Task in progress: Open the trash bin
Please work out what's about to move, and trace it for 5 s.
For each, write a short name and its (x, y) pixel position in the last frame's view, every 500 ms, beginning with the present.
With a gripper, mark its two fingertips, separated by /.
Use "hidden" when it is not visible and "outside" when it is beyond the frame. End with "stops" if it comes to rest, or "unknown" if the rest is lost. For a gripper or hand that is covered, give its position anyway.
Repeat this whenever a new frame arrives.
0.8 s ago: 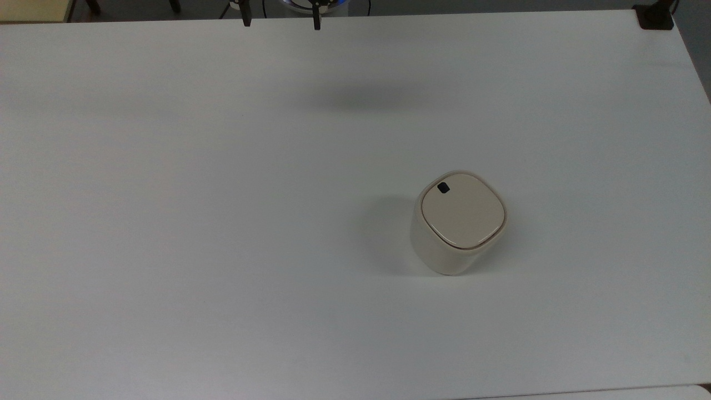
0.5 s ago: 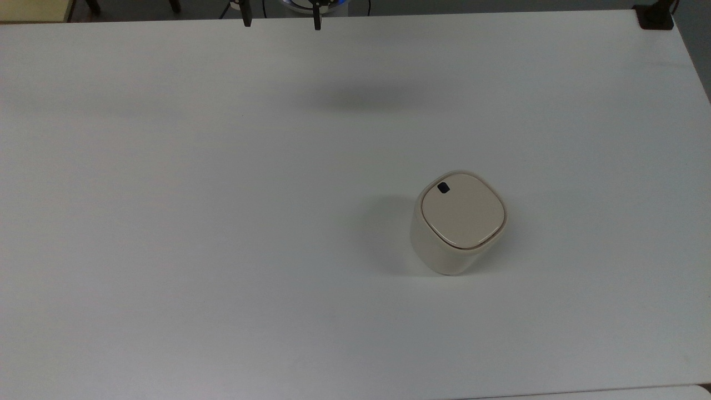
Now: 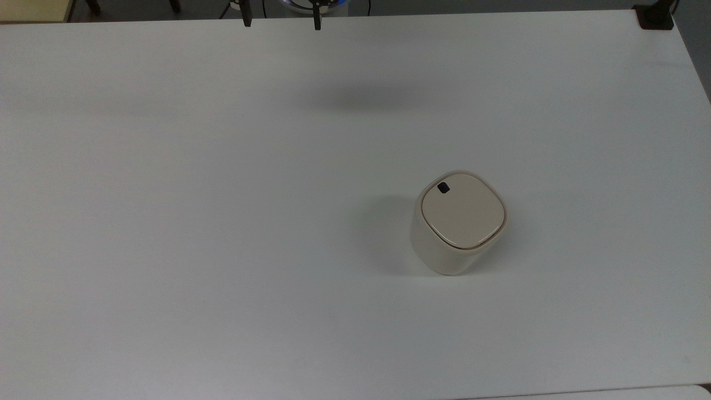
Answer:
gripper: (252, 24)/(315, 27) (252, 24)/(315, 27) (253, 35)/(316, 32) (293, 64)/(326, 63) (358, 103)/(358, 103) (396, 148)/(396, 148) (429, 172)/(429, 172) (439, 181)/(439, 181) (440, 192)/(440, 192) (442, 194)/(443, 194) (439, 186)/(439, 186)

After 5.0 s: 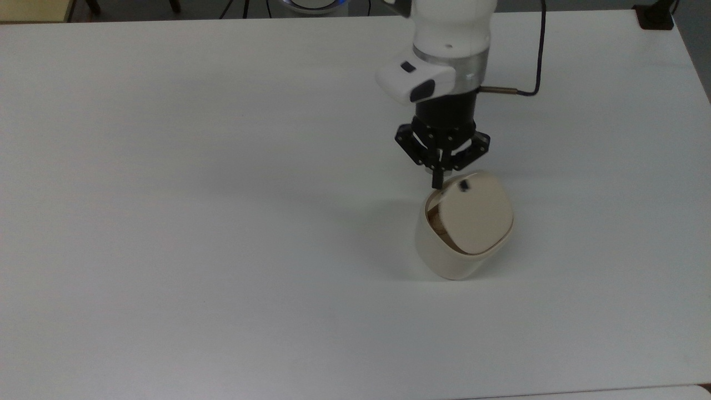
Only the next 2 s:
gripper: (438, 186)/(439, 186) (379, 108)/(412, 116) (306, 28)/(370, 36) (280, 14)/(343, 16) (266, 17)/(330, 16)

